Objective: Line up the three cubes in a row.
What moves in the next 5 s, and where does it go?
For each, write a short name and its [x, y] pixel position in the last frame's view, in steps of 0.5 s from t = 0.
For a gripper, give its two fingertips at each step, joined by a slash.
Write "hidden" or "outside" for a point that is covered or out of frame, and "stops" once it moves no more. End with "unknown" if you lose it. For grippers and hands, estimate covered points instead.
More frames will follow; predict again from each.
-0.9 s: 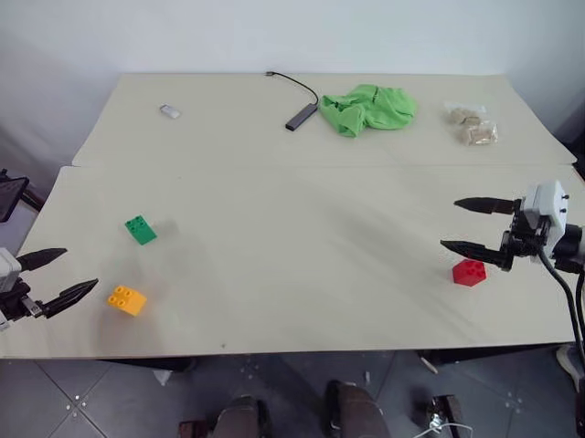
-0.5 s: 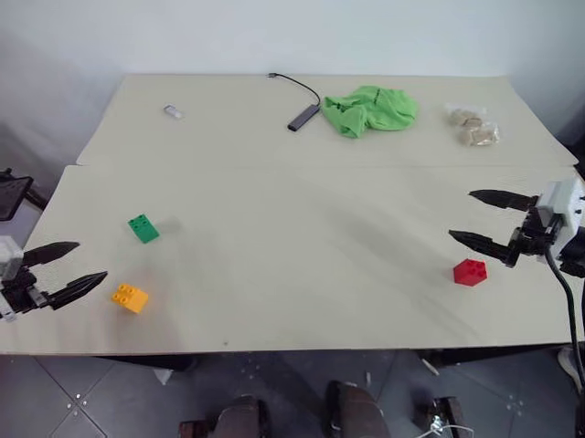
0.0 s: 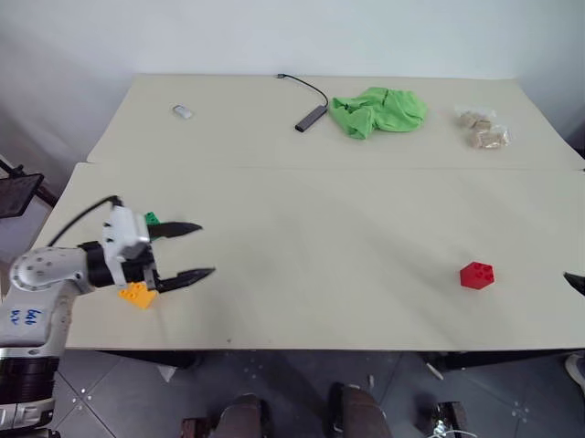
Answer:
red toy block: [476, 276] [465, 268] [468, 268] [395, 245] [320, 249] [317, 250] [317, 250] [317, 250] [318, 250] [322, 250] [323, 250]
green toy block: [152, 226] [142, 232] [144, 230] [134, 234] [144, 227] [144, 227] [144, 227] [144, 227] [155, 218] [202, 206] [237, 228]
orange toy block: [138, 293] [128, 302] [131, 299] [122, 304] [131, 296] hidden hidden [131, 296] [131, 296] [135, 292] hidden
left gripper: [203, 227]/[216, 268] [232, 253]/[240, 296] [237, 251]/[247, 295] [228, 252]/[240, 296] [217, 264]/[231, 306] [194, 239]/[219, 278] [140, 223]/[172, 250] [86, 207]/[124, 222] [138, 207]/[162, 222] [200, 202]/[212, 219] [236, 217]/[244, 240]
right gripper: [583, 236]/[563, 274] [539, 268]/[515, 299] [486, 261]/[473, 284] [390, 233]/[382, 256] [315, 238]/[311, 261] [308, 216]/[313, 256] [330, 219]/[330, 262] [351, 221]/[348, 267] [354, 224]/[352, 271] [365, 227]/[361, 274] [371, 235]/[367, 282]

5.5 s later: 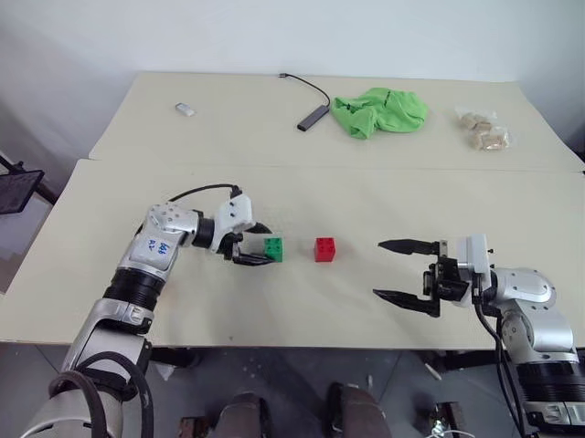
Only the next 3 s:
orange toy block: hidden [128, 298] [136, 292] [149, 279] [181, 252] [226, 243] [225, 245]
left gripper: [272, 232]/[275, 260] [149, 220]/[167, 257] [73, 295]/[105, 321] [109, 289]/[133, 306] [177, 246]/[190, 261] [226, 235]/[229, 252] [209, 218]/[214, 253]
right gripper: [378, 244]/[373, 290] [342, 235]/[346, 287] [312, 245]/[324, 301] [318, 248]/[327, 303] [333, 245]/[337, 297] [360, 250]/[356, 299] [375, 249]/[371, 297]

